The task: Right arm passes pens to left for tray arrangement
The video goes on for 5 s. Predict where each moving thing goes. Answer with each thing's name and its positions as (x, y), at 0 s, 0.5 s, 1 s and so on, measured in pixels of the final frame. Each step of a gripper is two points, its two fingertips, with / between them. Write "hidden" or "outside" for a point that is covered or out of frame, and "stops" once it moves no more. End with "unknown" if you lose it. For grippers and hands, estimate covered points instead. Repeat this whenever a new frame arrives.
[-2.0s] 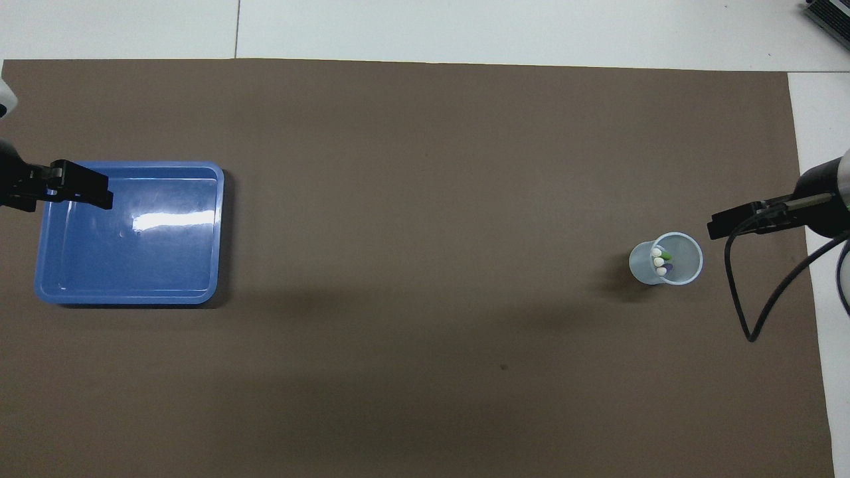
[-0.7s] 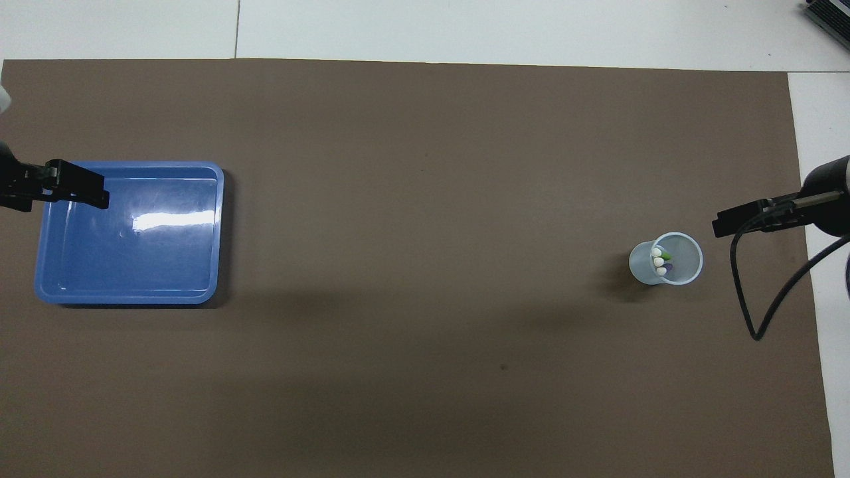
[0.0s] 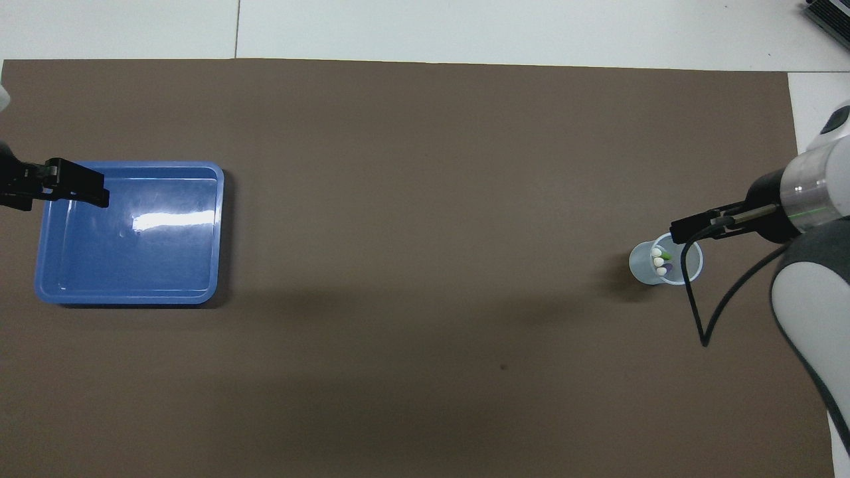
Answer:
yellow pen: (657, 259) (657, 259) (657, 259) (657, 259) (657, 259) (661, 258) (683, 255) (690, 249) (657, 242) (540, 233) (456, 225)
robot's left gripper: (100, 198)/(26, 202) (89, 195)/(16, 200) (82, 189)/(13, 198) (100, 197)/(32, 209) (182, 225)/(126, 245) (233, 241)/(186, 268) (265, 235)/(228, 269) (308, 208)/(291, 256) (318, 204)/(307, 255) (317, 201)/(313, 251) (352, 215)/(348, 267)
robot's right gripper: (739, 219)/(675, 232) (688, 224)/(634, 237) (680, 245)/(630, 254) (679, 260)/(638, 266) (669, 263)/(648, 266) (676, 260)/(664, 263) (730, 245)/(718, 249) (725, 245)/(714, 250) (679, 242)/(668, 246) (550, 235)/(539, 236) (463, 230)/(451, 228)

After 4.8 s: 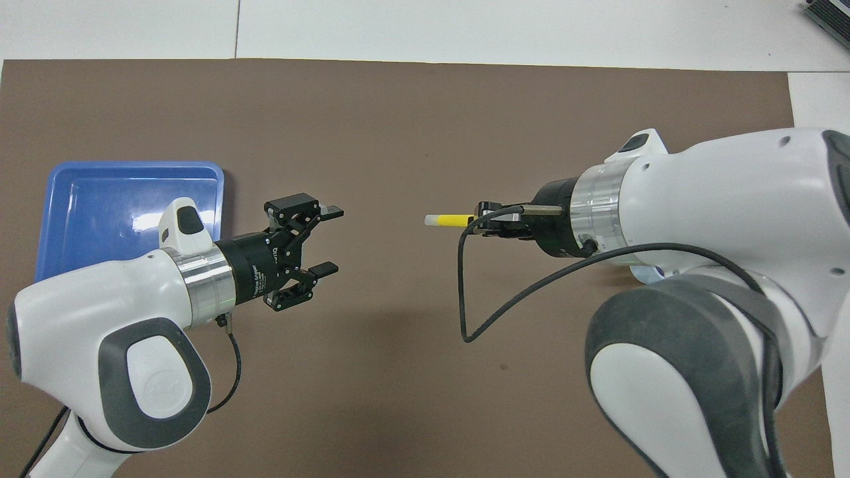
yellow pen: (469, 220) (434, 232) (405, 242) (404, 245) (400, 252) (401, 251) (400, 257) (370, 257) (317, 263) (219, 267) (142, 262)
robot's left gripper: (337, 209)/(333, 261) (365, 213)/(371, 268) (390, 227)/(395, 276) (400, 230)/(405, 273) (401, 235)/(404, 250) (403, 235)/(405, 248) (414, 246)/(415, 258) (390, 249)/(389, 260) (331, 256)/(326, 265) (229, 267)/(221, 273) (147, 268)/(135, 270)
robot's right gripper: (482, 227)/(470, 225) (422, 248)/(411, 245) (422, 250)/(410, 247) (422, 251)/(410, 247) (421, 257)/(409, 254) (422, 258)/(411, 255) (439, 253)/(409, 244) (522, 251)/(465, 248) (643, 235)/(586, 251) (677, 256)/(628, 267) (673, 260)/(632, 267)

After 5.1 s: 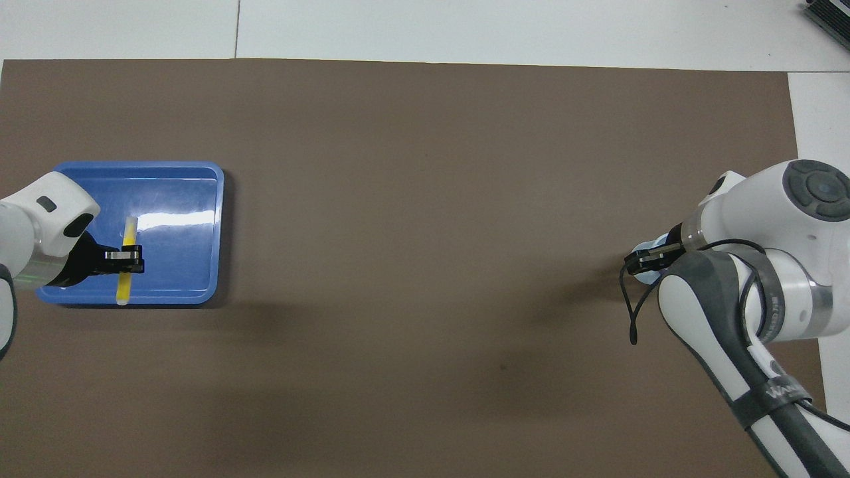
yellow pen: (127, 260) (144, 246) (161, 235) (176, 237) (182, 239) stops
robot's left gripper: (138, 265)/(127, 266) (153, 249)/(142, 250) (170, 237)/(160, 238) (185, 241)/(175, 241) (187, 241)/(174, 242) (207, 236)/(169, 243) (204, 217)/(159, 227) (198, 211)/(151, 222) (197, 206)/(150, 222) stops
robot's right gripper: (671, 260)/(633, 267) (676, 259)/(649, 264) (675, 259)/(664, 261) (684, 254)/(660, 258) (685, 242)/(652, 248) (680, 237)/(650, 243) (680, 245)/(659, 248) (685, 239)/(662, 243) (687, 232)/(660, 237) (677, 233)/(658, 236) (672, 235)/(663, 237)

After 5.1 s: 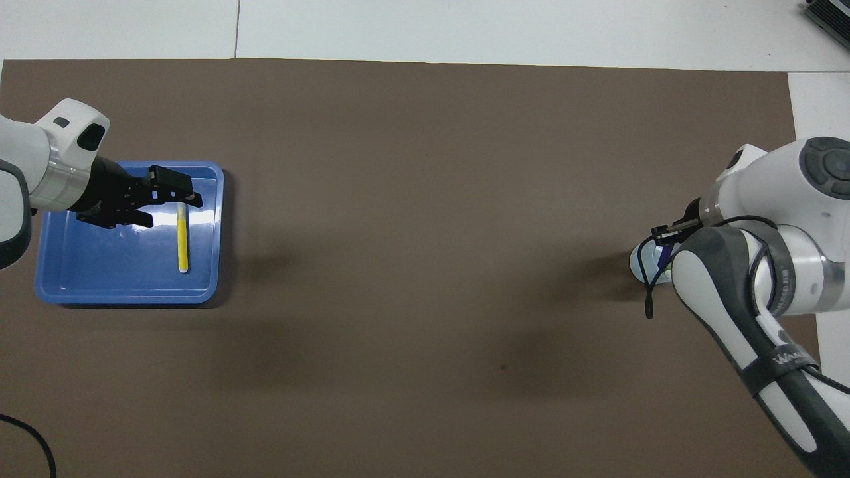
purple pen: (665, 256) (691, 250) (612, 249) (481, 235) (394, 230) (356, 232) (353, 232) (353, 232) (357, 227) (353, 225) (347, 229)
green pen: (665, 270) (684, 270) (668, 265) hidden hidden (664, 264) stops
robot's left gripper: (196, 200)/(150, 219) (199, 194)/(156, 220) (215, 183)/(173, 214) (229, 182)/(188, 215) (264, 160)/(240, 218) (305, 174)/(295, 236) (323, 175)/(322, 239) (344, 183)/(345, 246) (351, 204)/(351, 234) (350, 214)/(350, 227) (345, 219)/(344, 231)
robot's right gripper: (675, 235)/(666, 237) (700, 226)/(690, 230) (632, 224)/(622, 227) (504, 219)/(493, 217) (411, 218)/(401, 214) (376, 224)/(366, 219) (379, 223)/(369, 218) (379, 224)/(370, 219) (382, 221)/(372, 216) (380, 222)/(370, 216) (375, 229)/(365, 223)

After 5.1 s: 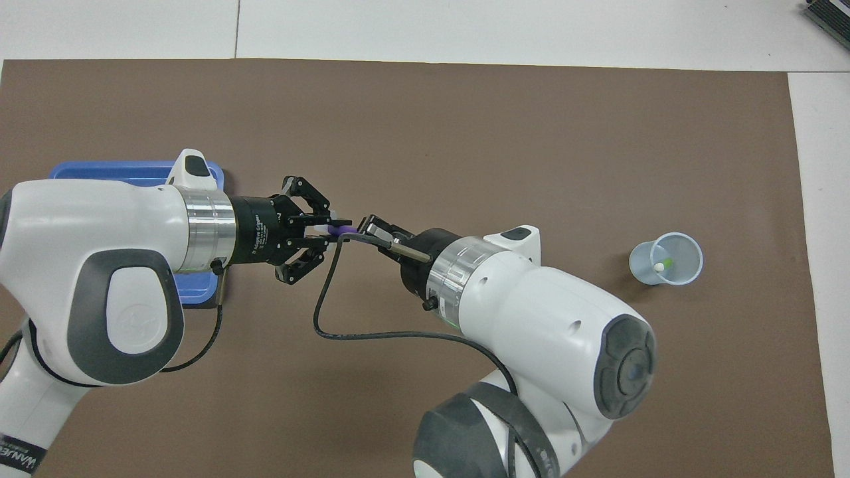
purple pen: (345, 230) (336, 242) (291, 267) (199, 271) (138, 262) (126, 244) (136, 239) (142, 242) (137, 240) (130, 240) (130, 240)
green pen: (664, 264) (664, 264) hidden (664, 264) (664, 264) (664, 264) (664, 264) (664, 264) (666, 264) (686, 257) (666, 246)
robot's left gripper: (345, 220)/(343, 233) (340, 231)/(337, 243) (295, 252)/(287, 261) (207, 255)/(197, 259) (148, 251)/(137, 252) (136, 233)/(125, 233) (144, 229)/(134, 229) (150, 232)/(141, 233) (145, 229)/(128, 230) (145, 221)/(114, 222) (131, 195)/(84, 197)
robot's right gripper: (376, 231)/(364, 225) (417, 244)/(369, 216) (545, 246)/(488, 244) (662, 241)/(607, 259) (669, 254)/(630, 267) (672, 260)/(637, 271) (675, 262)/(644, 271) (669, 265)/(653, 269) (676, 261)/(663, 265) (700, 252)/(691, 257) (708, 231)/(698, 238)

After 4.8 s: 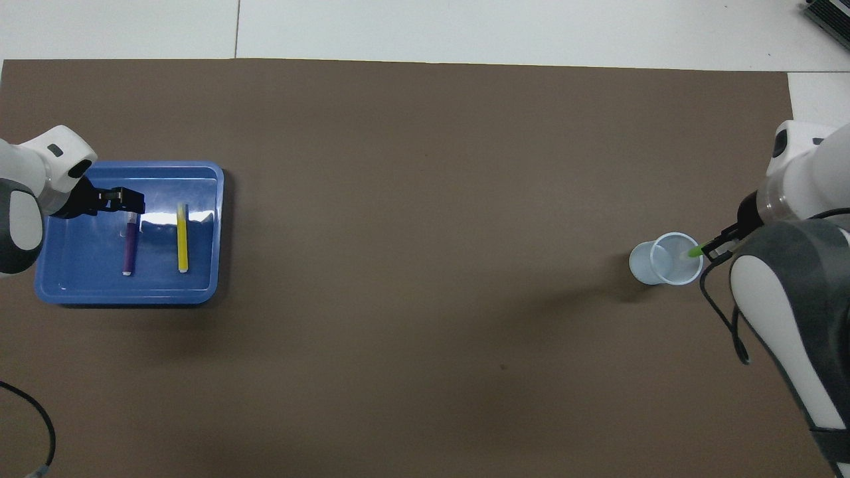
green pen: (700, 251) (631, 242) (497, 227) (412, 226) (362, 239) (348, 243) (346, 243) (345, 241) (345, 238) (334, 240) (265, 254)
robot's left gripper: (138, 206)/(94, 208) (125, 188)/(78, 192) (130, 197)/(87, 212) (213, 192)/(175, 230) (247, 188)/(225, 235) (287, 179)/(278, 231) (322, 186)/(316, 238) (334, 207)/(329, 239) (333, 223)/(332, 234) (333, 229)/(331, 241) (278, 244)/(273, 254)
robot's right gripper: (724, 242)/(714, 248) (650, 237)/(639, 242) (502, 229)/(490, 229) (422, 232)/(411, 229) (375, 246)/(365, 242) (357, 252)/(346, 249) (356, 251)/(346, 247) (356, 251)/(346, 247) (361, 244)/(351, 240) (368, 249)/(340, 236) (434, 262)/(378, 243)

